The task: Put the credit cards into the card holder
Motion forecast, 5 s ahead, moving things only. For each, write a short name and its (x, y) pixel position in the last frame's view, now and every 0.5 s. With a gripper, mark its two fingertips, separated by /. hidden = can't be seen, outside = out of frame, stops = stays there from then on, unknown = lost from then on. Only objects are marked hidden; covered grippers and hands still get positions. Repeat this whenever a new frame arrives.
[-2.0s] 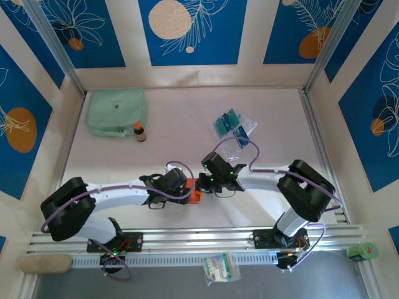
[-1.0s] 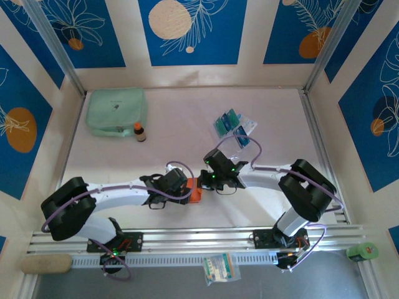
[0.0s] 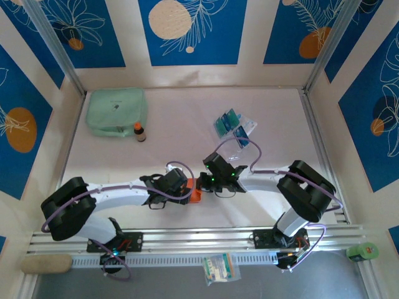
robot's left gripper: (164, 189)/(185, 194) (164, 189)/(185, 194) (165, 190)/(186, 194) (165, 190)/(186, 194) (165, 189)/(186, 194) (162, 174)/(185, 177) (121, 138)/(144, 133) (110, 141)/(133, 137) (114, 142)/(136, 142) (121, 142)/(142, 144) (120, 141)/(141, 143)
robot's right gripper: (198, 186)/(198, 186) (198, 187)/(198, 187) (198, 188)/(198, 188) (197, 189)/(197, 189) (195, 186)/(199, 186) (212, 159)/(227, 164) (274, 133)/(291, 147) (268, 142)/(287, 150) (258, 136)/(279, 139) (256, 139)/(277, 141) (255, 138)/(275, 139)

